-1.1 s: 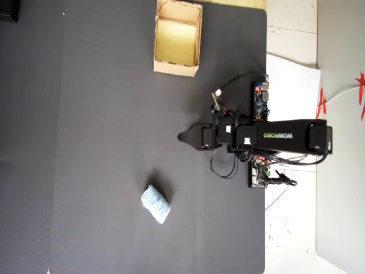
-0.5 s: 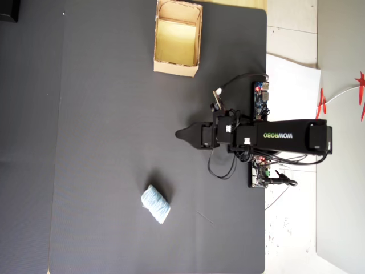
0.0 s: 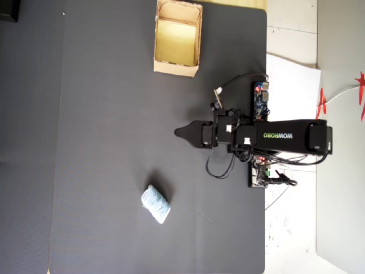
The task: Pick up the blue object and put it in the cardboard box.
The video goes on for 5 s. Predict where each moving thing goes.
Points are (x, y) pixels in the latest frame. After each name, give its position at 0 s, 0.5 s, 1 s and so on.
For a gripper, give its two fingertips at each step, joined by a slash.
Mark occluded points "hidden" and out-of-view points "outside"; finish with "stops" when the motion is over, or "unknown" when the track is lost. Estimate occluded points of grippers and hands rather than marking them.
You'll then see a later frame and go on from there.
black robot gripper: (175, 132)/(178, 134) (175, 143)/(178, 142) (176, 155)/(178, 150) (177, 167)/(179, 158) (173, 181)/(175, 172) (169, 195)/(171, 187) (164, 209)/(167, 201) (159, 211)/(165, 203) (153, 213)/(164, 204) (148, 215)/(162, 205) (147, 210)/(161, 203)

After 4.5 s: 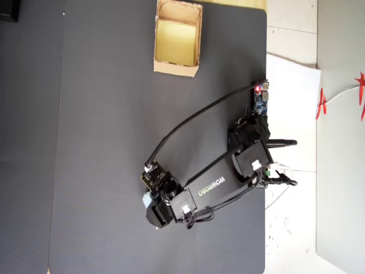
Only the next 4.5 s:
light blue yarn spool: (155, 208) (155, 205) (155, 202) (150, 178) (160, 128) (177, 63) (184, 45) (179, 48) (177, 53) (178, 54)
black robot gripper: (148, 215)/(162, 205) (147, 210)/(161, 203) (147, 205)/(160, 200) (139, 181)/(152, 178) (151, 126)/(161, 128) (171, 52)/(177, 68) (179, 30)/(182, 49) (178, 18)/(180, 44) (176, 53)/(178, 73) (170, 122)/(174, 126)

